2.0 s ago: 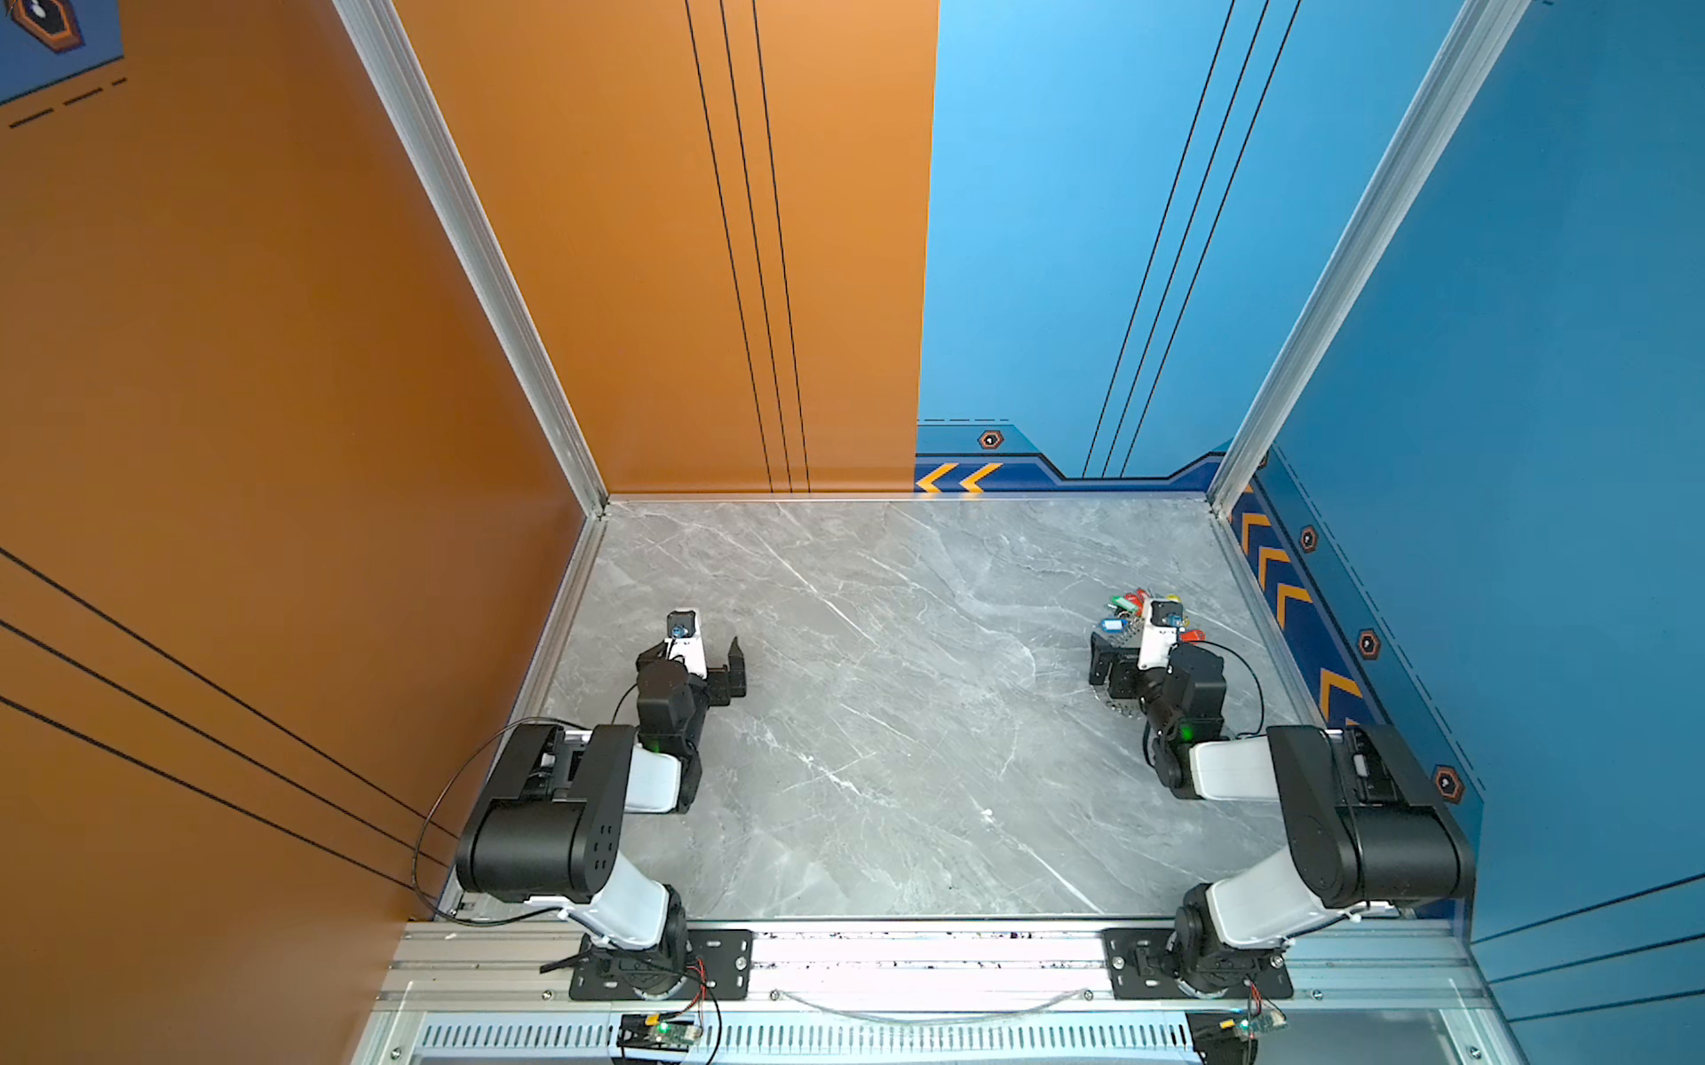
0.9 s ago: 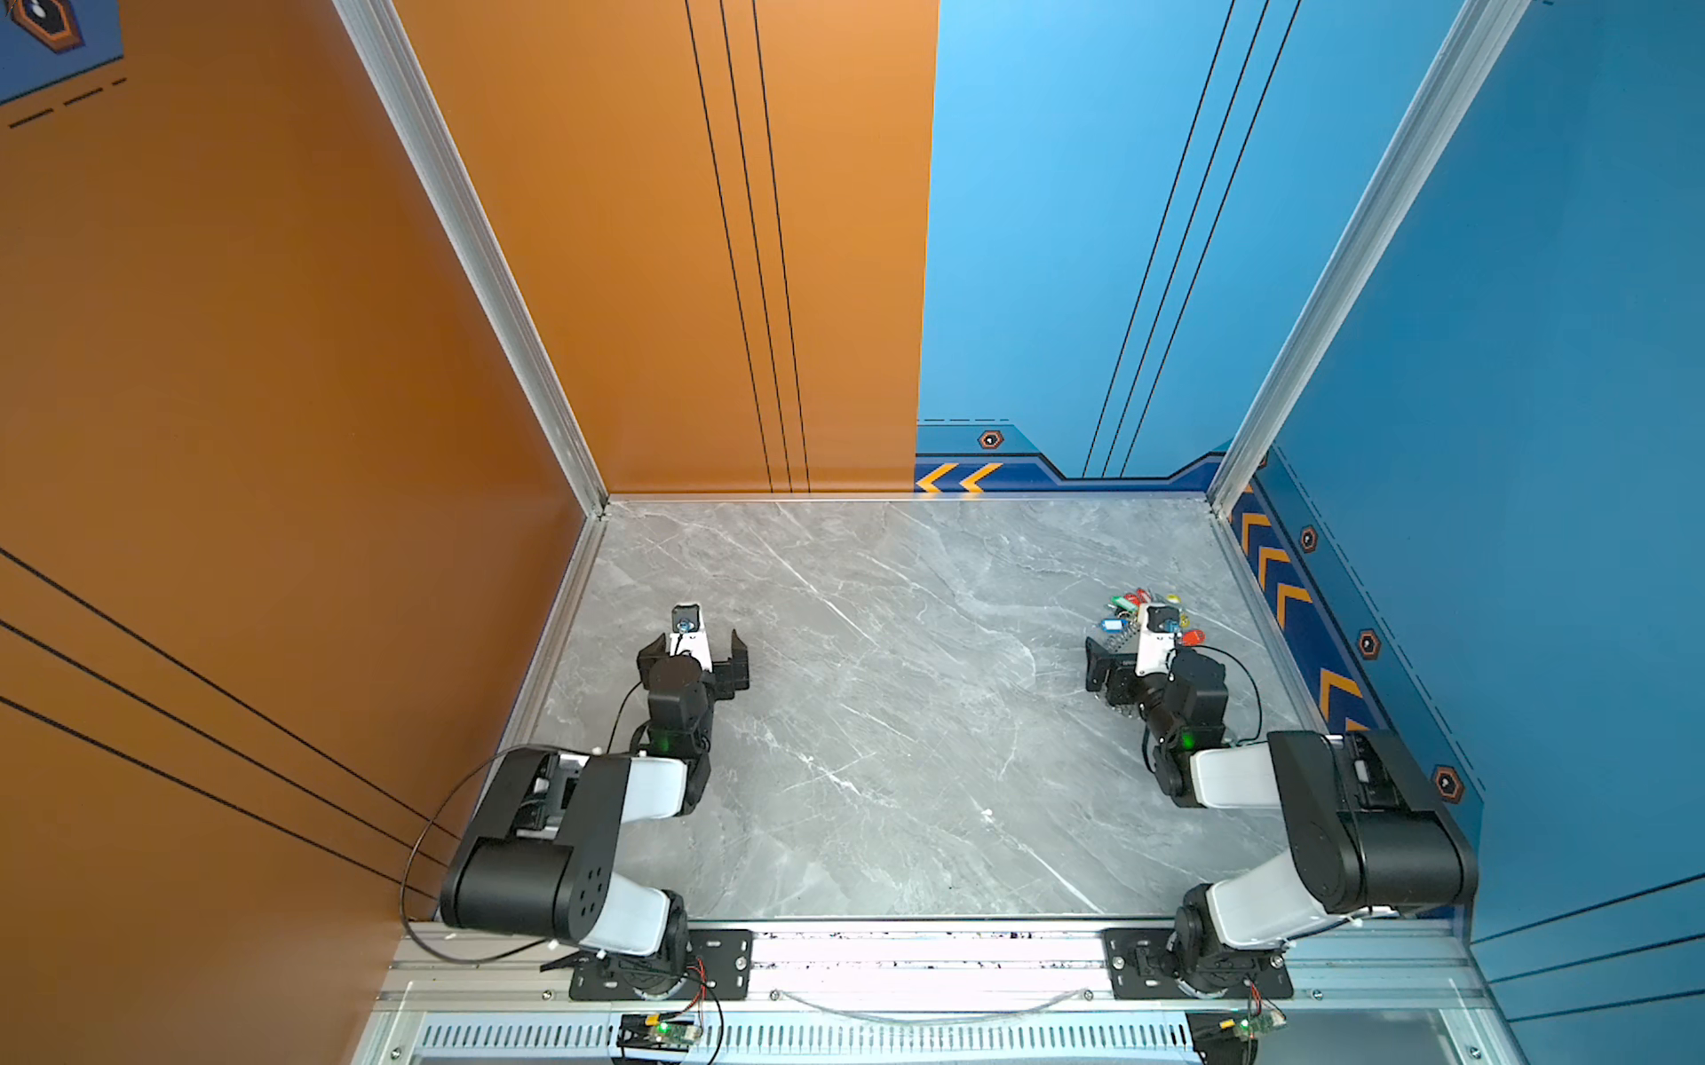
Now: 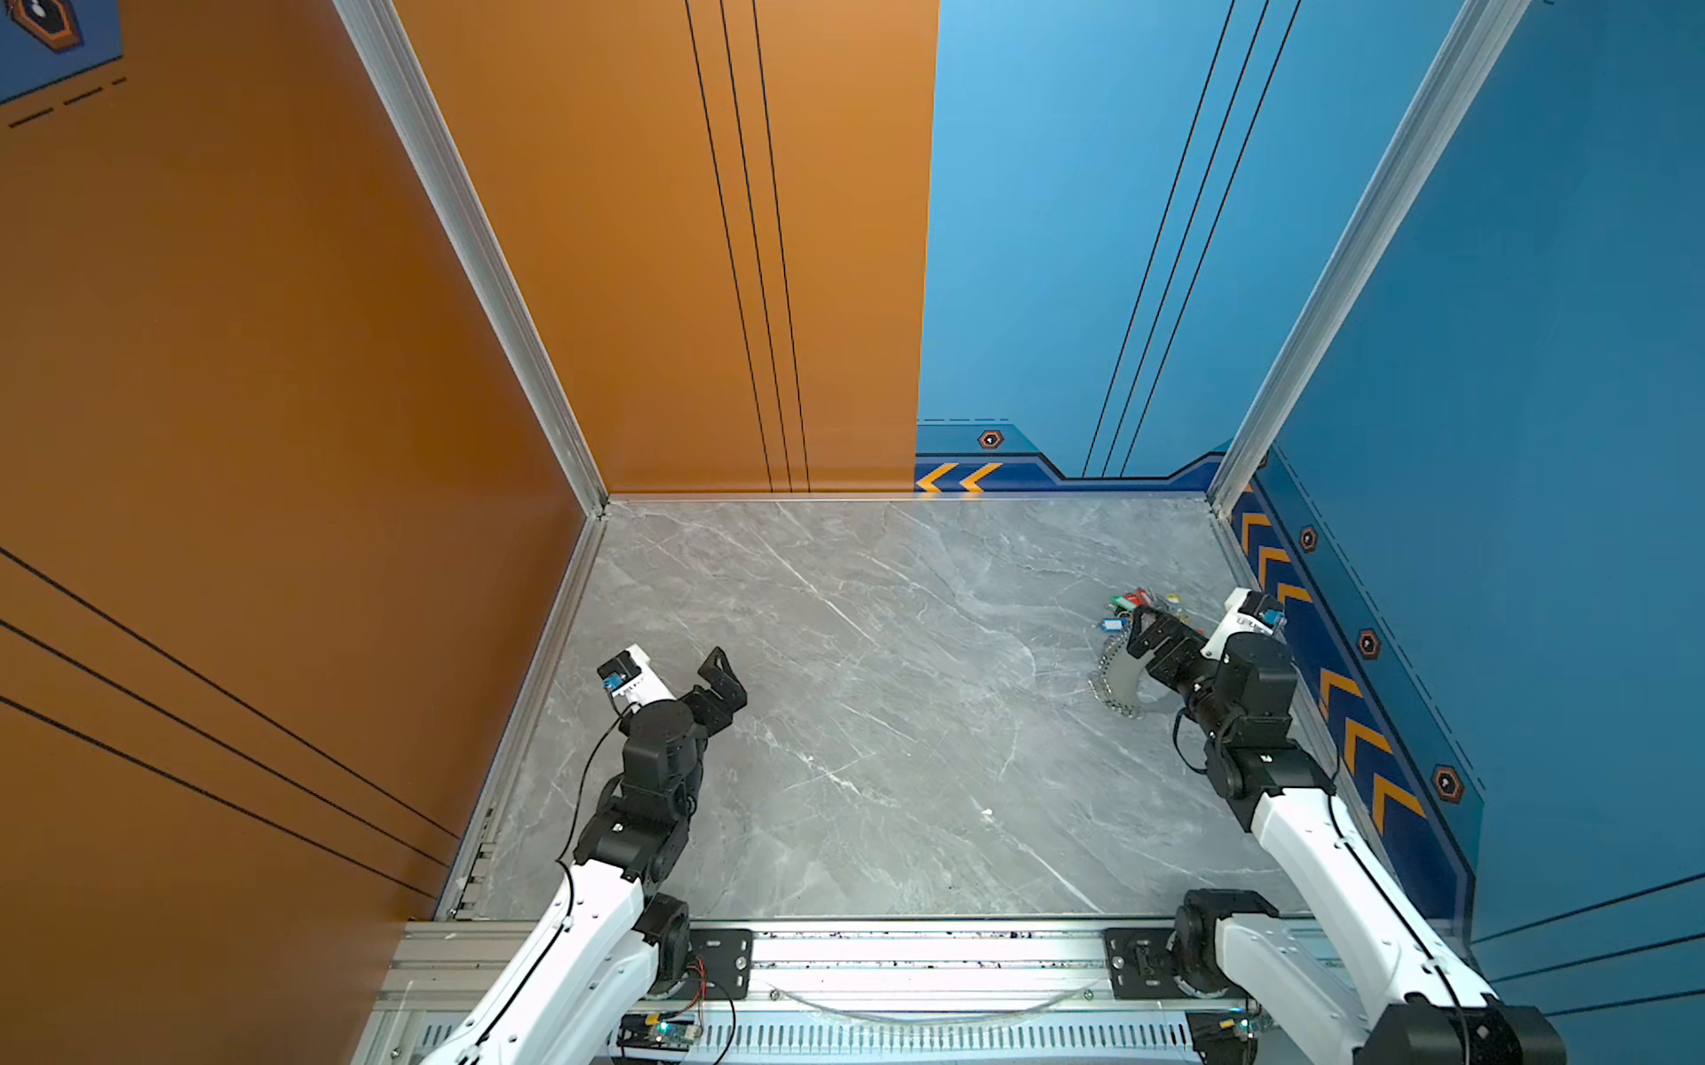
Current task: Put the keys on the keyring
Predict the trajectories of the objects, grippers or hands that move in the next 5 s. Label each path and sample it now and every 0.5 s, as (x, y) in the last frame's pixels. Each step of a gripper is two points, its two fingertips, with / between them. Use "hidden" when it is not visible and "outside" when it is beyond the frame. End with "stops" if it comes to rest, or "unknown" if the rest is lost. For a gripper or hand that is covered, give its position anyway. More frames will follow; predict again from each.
large metal keyring with coloured key tags: (1138, 655) (1138, 655) (1138, 655) (1123, 655) hidden (986, 703) (986, 703) (980, 704) (942, 722) (913, 737) (908, 740)
robot's left gripper: (665, 686)/(720, 652) (721, 687)/(779, 666) (720, 688)/(779, 670) (716, 687)/(775, 667) (700, 685)/(760, 663) (689, 691)/(750, 667) (693, 696)/(754, 672) stops
robot's right gripper: (1139, 610)/(1192, 643) (1121, 635)/(1176, 674) (1096, 648)/(1151, 684) (1054, 662)/(1111, 692) (924, 686)/(984, 700) (921, 652)/(984, 656) (977, 646)/(1039, 651) (968, 680)/(1028, 684) (930, 729)/(993, 726) (895, 742)/(959, 731) (898, 700)/(954, 696)

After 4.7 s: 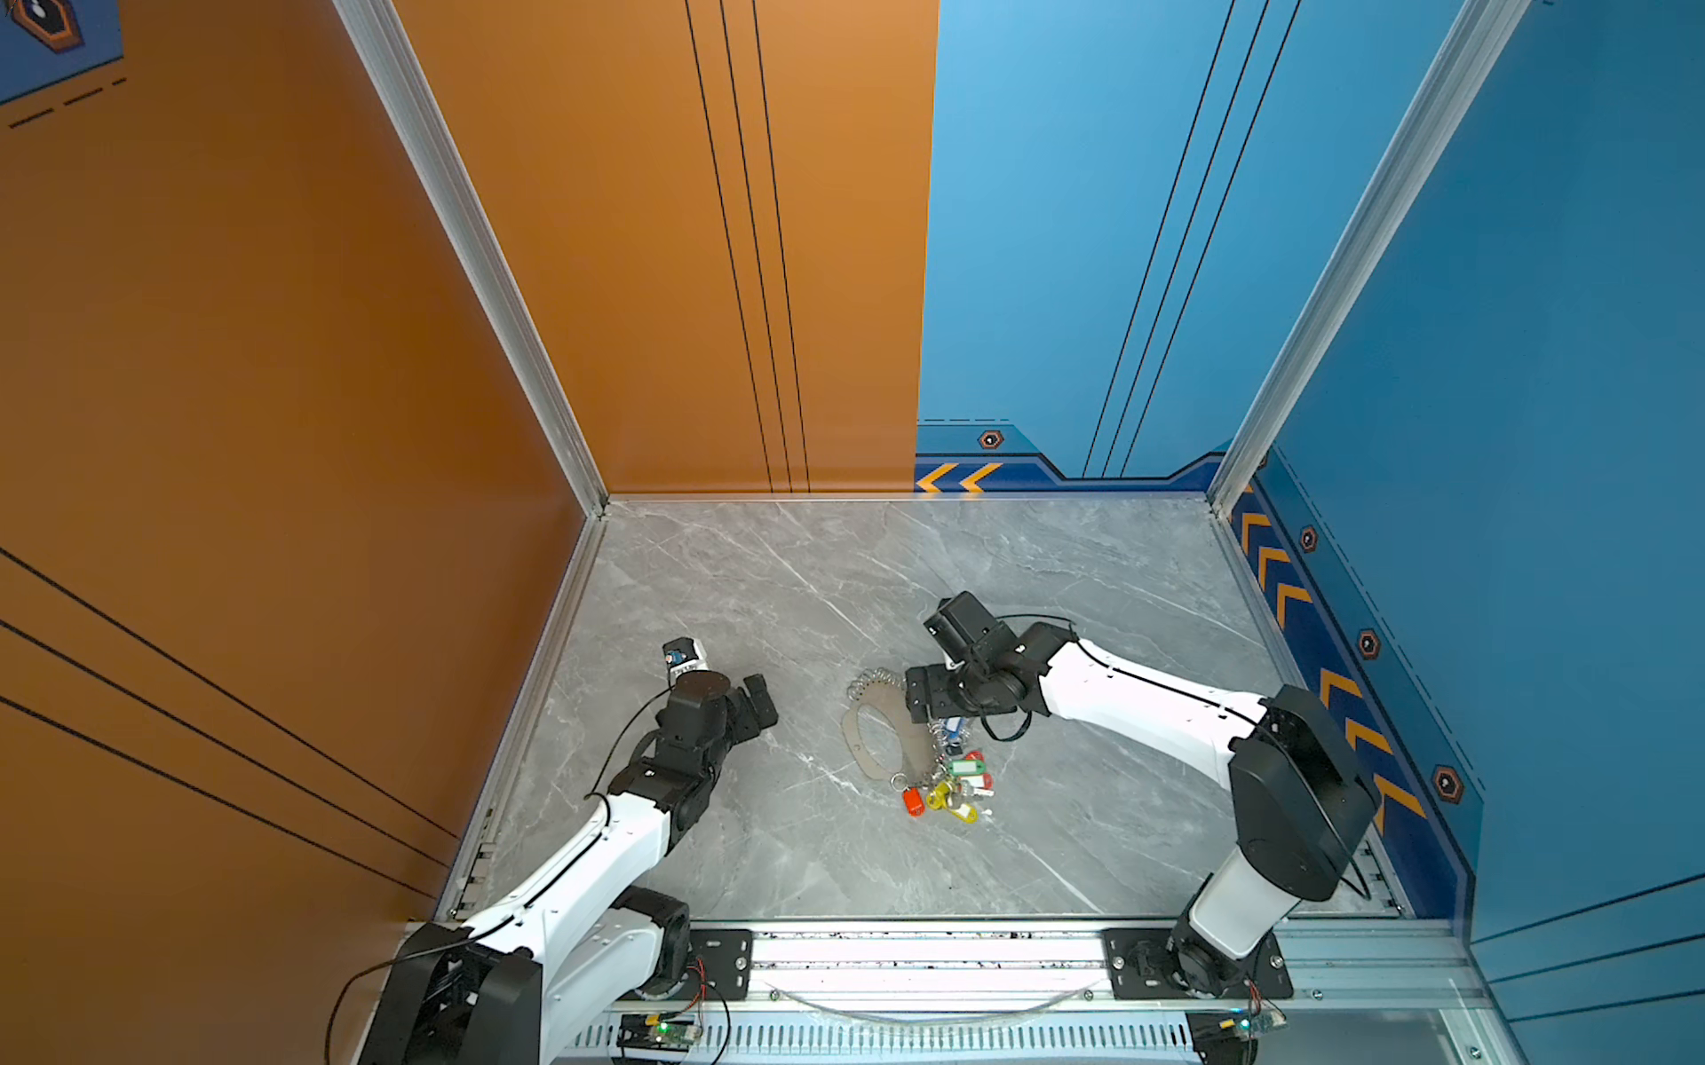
robot's right gripper: (908, 702)/(969, 696) (892, 699)/(948, 698) (902, 718)/(957, 718) (913, 768)/(963, 763) (943, 733)/(971, 731) (934, 750)/(958, 746) (904, 766)/(935, 756) (924, 752)/(943, 747) (928, 762)/(938, 759) (924, 759)/(928, 757) (914, 760)/(921, 757)

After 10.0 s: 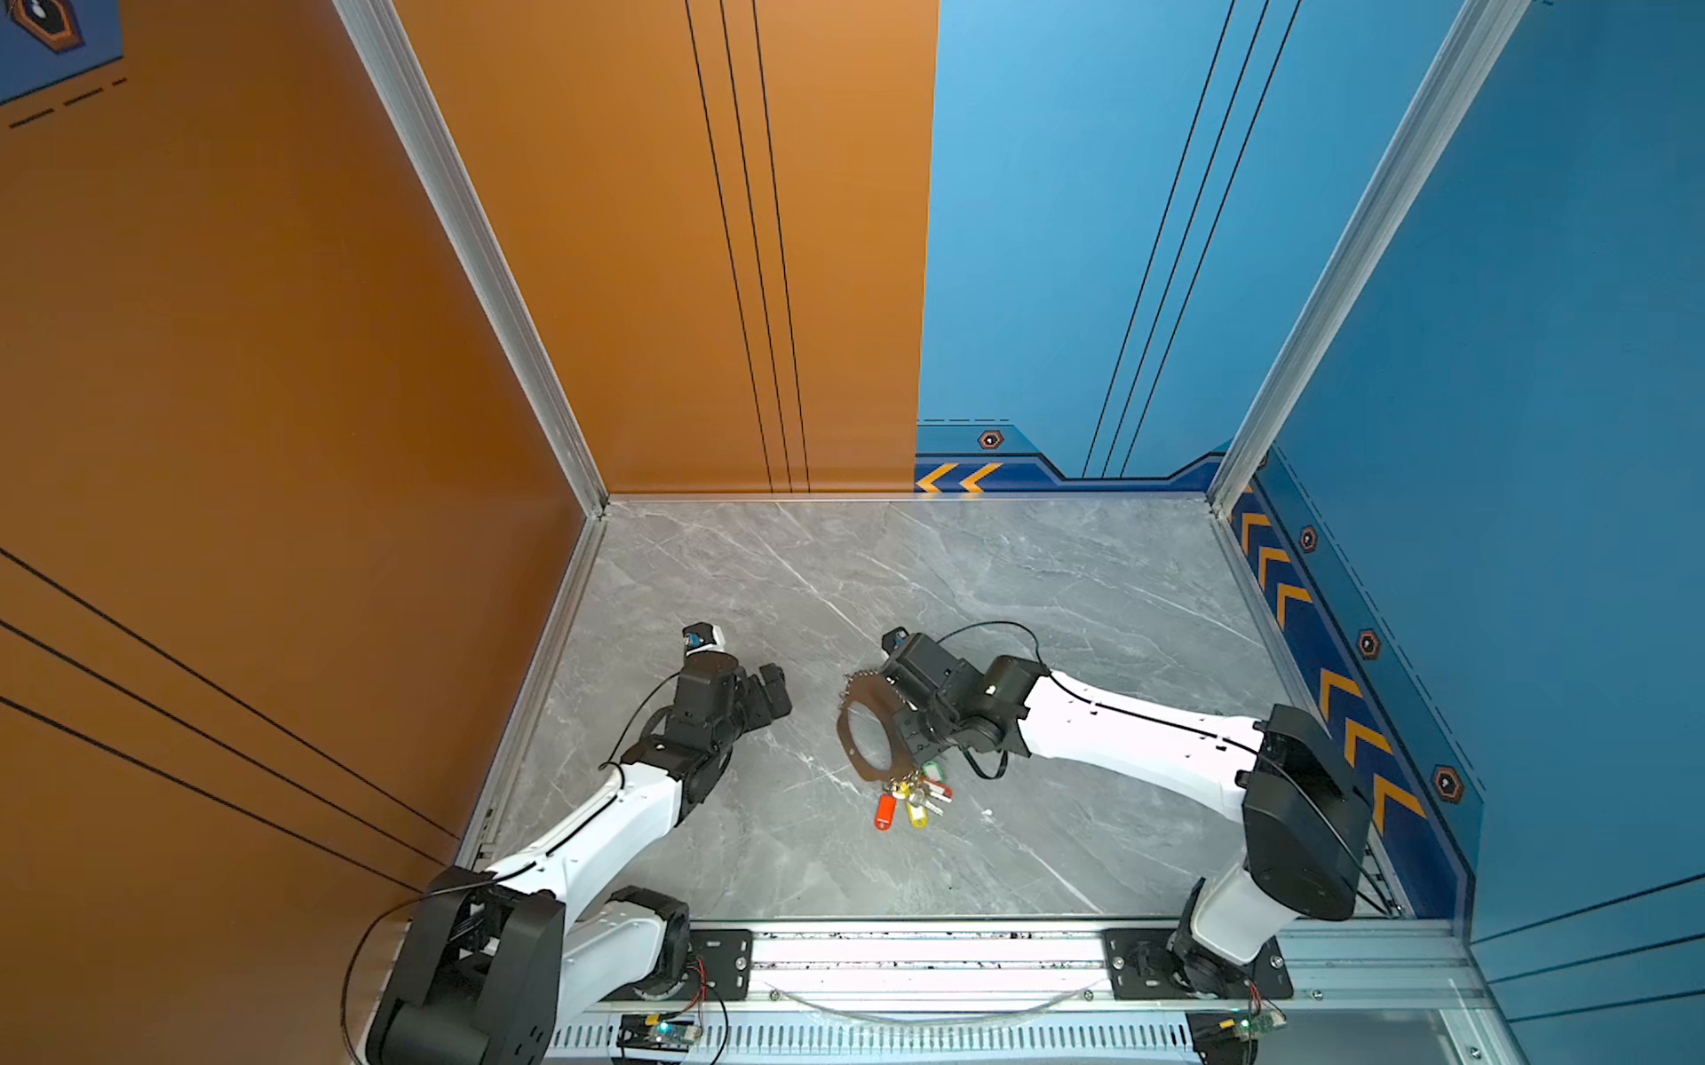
large metal keyring with coloured key tags: (887, 740) (912, 732) (913, 724) (915, 719) (917, 728) (919, 736) (920, 740) (922, 747) stops
robot's left gripper: (722, 693)/(780, 674) (788, 678)/(843, 678) (833, 677)/(881, 698) (862, 689)/(895, 712) (878, 693)/(905, 716) (895, 712)/(913, 735) (910, 721)/(921, 739) (913, 724)/(920, 740) (904, 719)/(914, 741) (909, 728)/(918, 750) (915, 738)/(922, 757)

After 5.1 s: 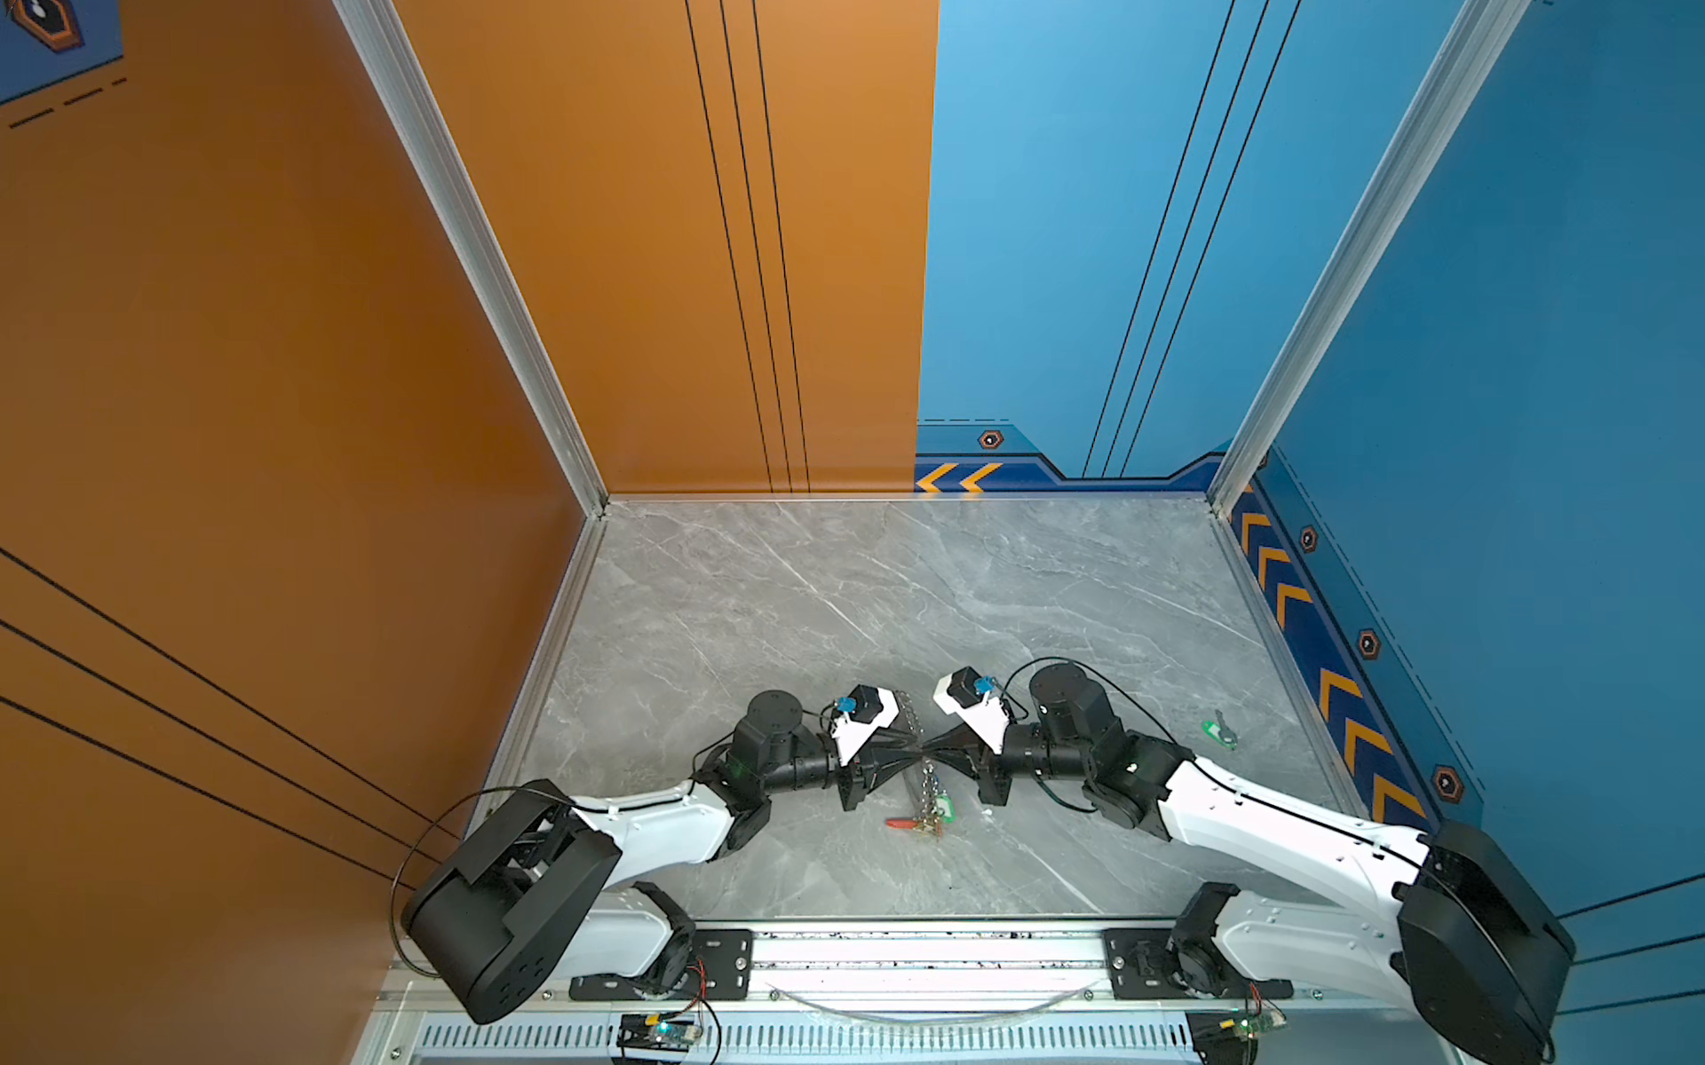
robot's left gripper: (916, 741)/(922, 756) (920, 751)/(922, 757) (922, 759)/(922, 760) (923, 757)/(923, 758) (923, 763)/(923, 764) (923, 768)/(923, 769) (923, 776)/(923, 776) (910, 738)/(915, 753) (913, 737)/(917, 750) (916, 741)/(919, 748) (916, 753)/(916, 754)

